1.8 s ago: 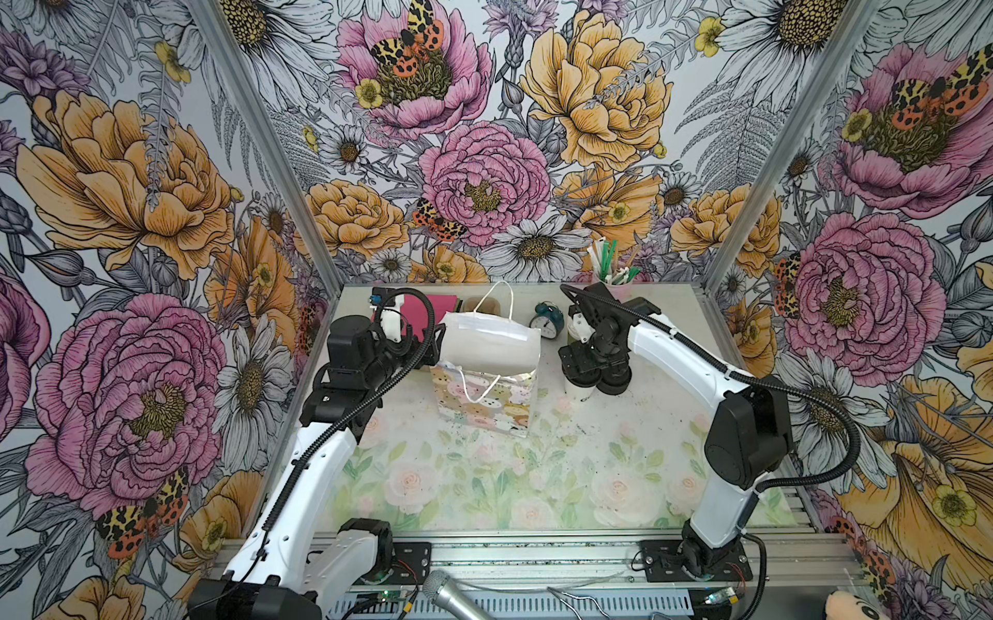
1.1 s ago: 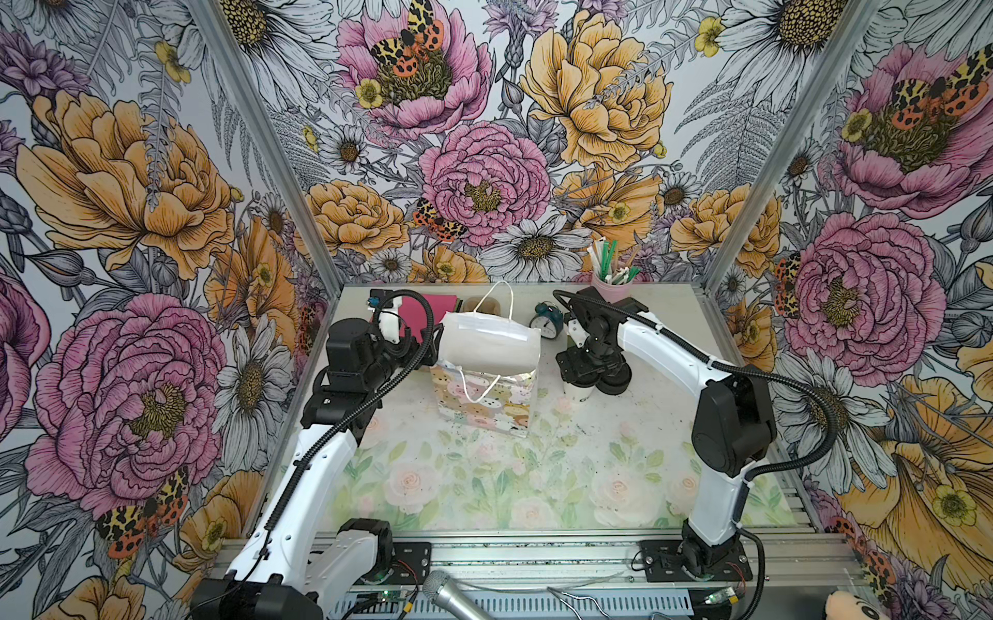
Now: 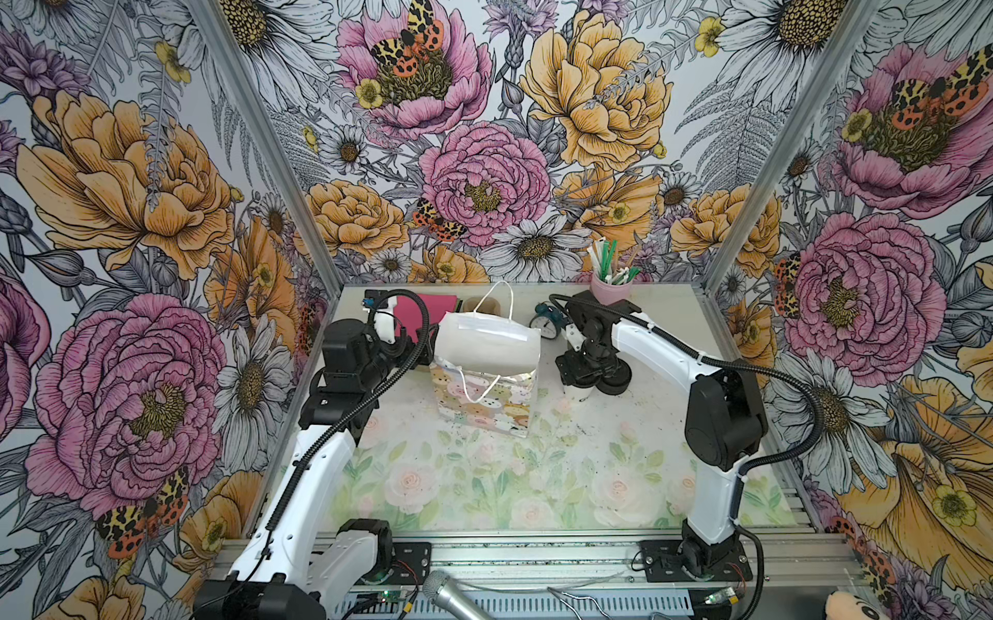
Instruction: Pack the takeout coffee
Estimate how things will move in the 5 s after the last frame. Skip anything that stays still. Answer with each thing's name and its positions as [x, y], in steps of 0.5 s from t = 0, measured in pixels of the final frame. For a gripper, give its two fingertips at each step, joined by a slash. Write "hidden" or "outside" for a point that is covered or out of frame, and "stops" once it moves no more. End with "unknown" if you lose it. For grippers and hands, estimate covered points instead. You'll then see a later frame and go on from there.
coffee cup with black lid: [579, 378] [583, 352] [587, 326] [567, 321] [536, 329] [513, 338] [506, 350] [504, 360] [505, 363] [506, 367] [506, 373]
robot's left gripper: [396, 322]/[436, 326] [396, 322]/[436, 326] [397, 322]/[437, 326] [397, 321]/[437, 326] [397, 320]/[437, 324] [397, 320]/[437, 324] [397, 320]/[437, 325] [405, 321]/[443, 327] [419, 316]/[450, 321] [431, 326]/[448, 326] [437, 330]/[449, 330]
robot's right gripper: [565, 382]/[596, 370] [567, 372]/[598, 361] [575, 332]/[609, 322] [568, 308]/[602, 293] [523, 329]/[553, 310] [500, 348]/[528, 328] [496, 359]/[523, 339] [493, 369]/[519, 348] [497, 373]/[518, 347] [501, 379]/[518, 351] [503, 387]/[518, 358]

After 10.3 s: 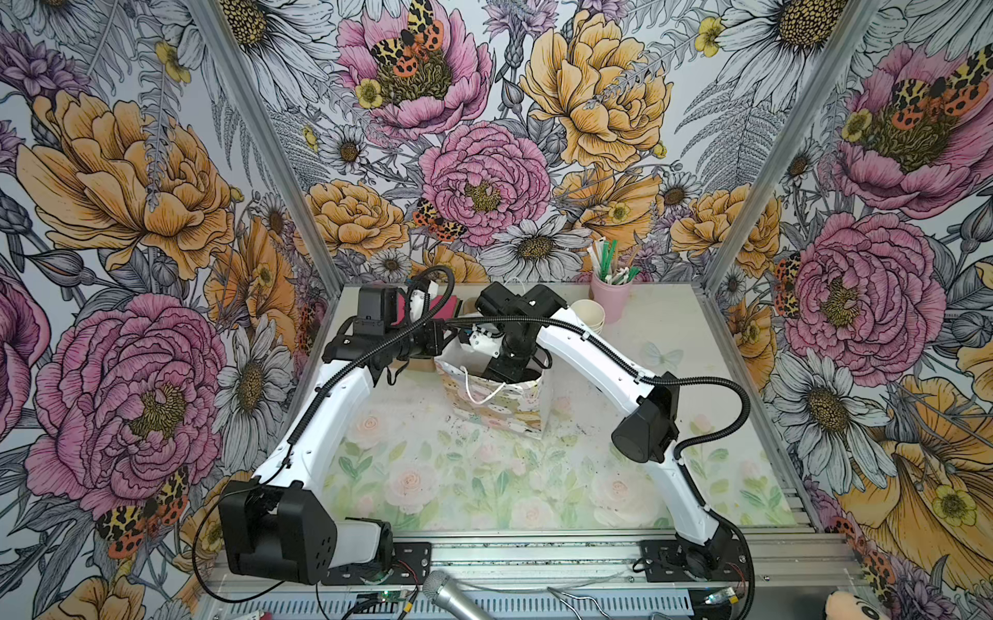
robot's left gripper: [456, 332]/[458, 332] [459, 332]/[460, 332] [461, 333]/[461, 333] [460, 332]/[460, 332] [459, 332]/[460, 332] [460, 332]/[460, 332] [459, 332]/[461, 332] [444, 320]/[470, 322] [419, 310]/[458, 314] [415, 315]/[454, 319] [415, 317]/[454, 321]
robot's right gripper: [493, 394]/[511, 361] [492, 393]/[510, 360] [487, 390]/[506, 357] [484, 387]/[503, 354] [476, 379]/[496, 346] [472, 364]/[492, 330] [474, 335]/[497, 298] [538, 292]/[573, 263] [627, 255]/[660, 258] [612, 263]/[634, 268] [607, 265]/[624, 270]

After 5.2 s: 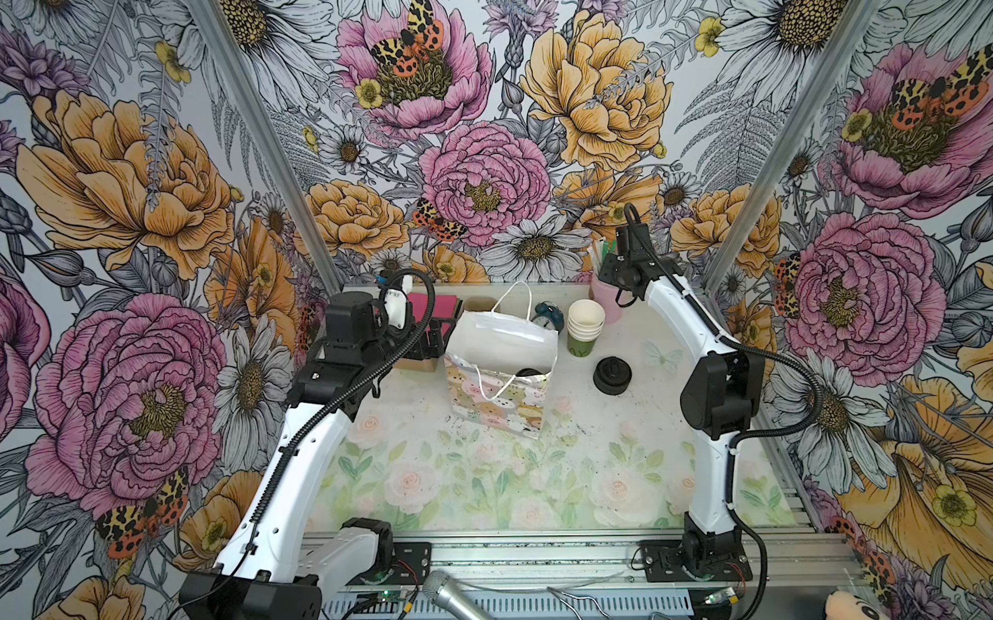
white wrapped straw: [599, 271] [599, 271] [599, 271] [599, 271] [599, 261] [602, 251] [589, 234] [563, 233] [511, 293] [504, 329] [496, 349]
robot's right gripper: [606, 269]/[621, 274] [602, 275]/[613, 280] [604, 271]/[610, 274] [607, 272]/[607, 273] [609, 262]/[609, 262] [618, 238]/[618, 238] [630, 214]/[630, 214] [577, 218]/[578, 218] [537, 284]/[537, 284] [529, 310]/[530, 310] [507, 331]/[509, 330]

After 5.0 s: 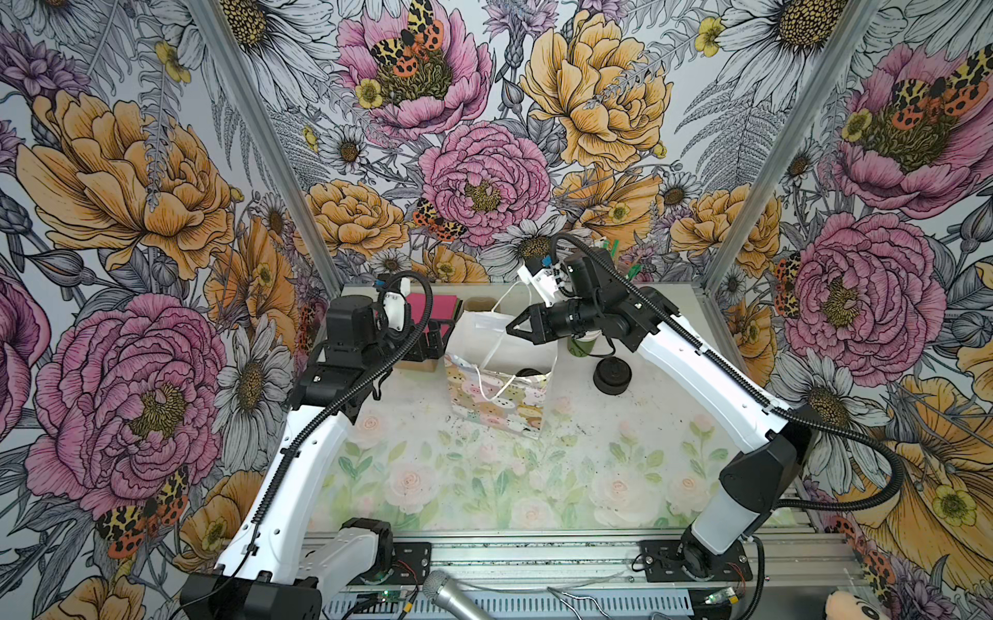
robot's left gripper: [414, 322]/[452, 324] [417, 324]/[454, 325] [441, 327]/[466, 328] [408, 311]/[435, 306] [400, 325]/[421, 318] [428, 333]/[443, 331] [432, 339]/[446, 338] stops
robot's right gripper: [507, 331]/[509, 330] [501, 326]/[520, 320] [558, 291]/[585, 285] [563, 296]/[593, 292] [568, 299]/[601, 294] [572, 302]/[610, 297] stops

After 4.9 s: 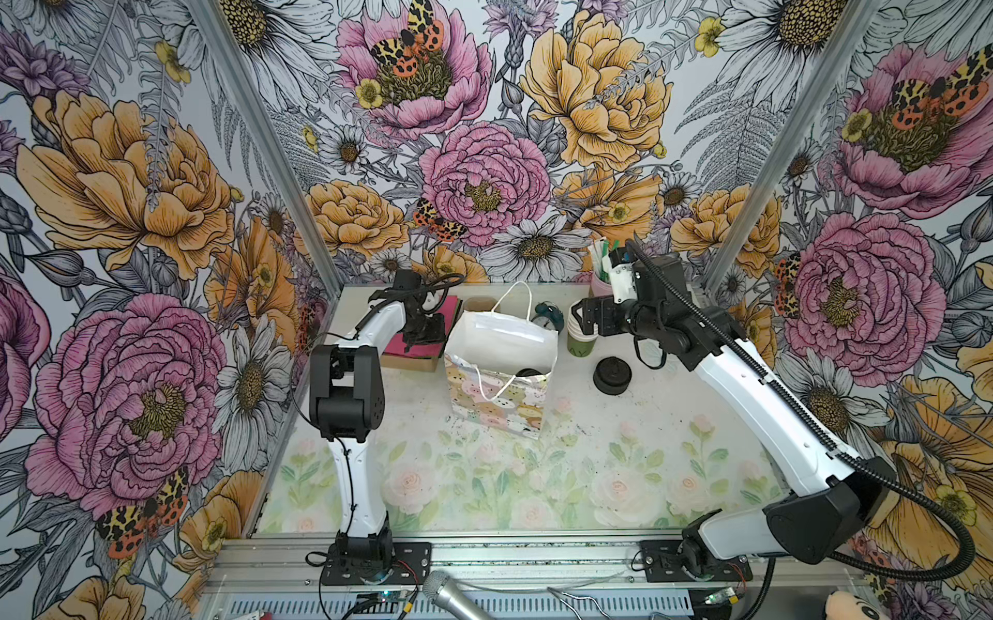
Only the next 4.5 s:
robot's left gripper: [438, 339]/[445, 338] [438, 339]/[442, 339] [439, 337]/[440, 337] [431, 307]/[431, 307] [425, 305]/[426, 305] [418, 319]/[418, 318] [403, 327]/[413, 323] [390, 311]/[412, 305] [406, 328]/[428, 325] [406, 335]/[428, 332]

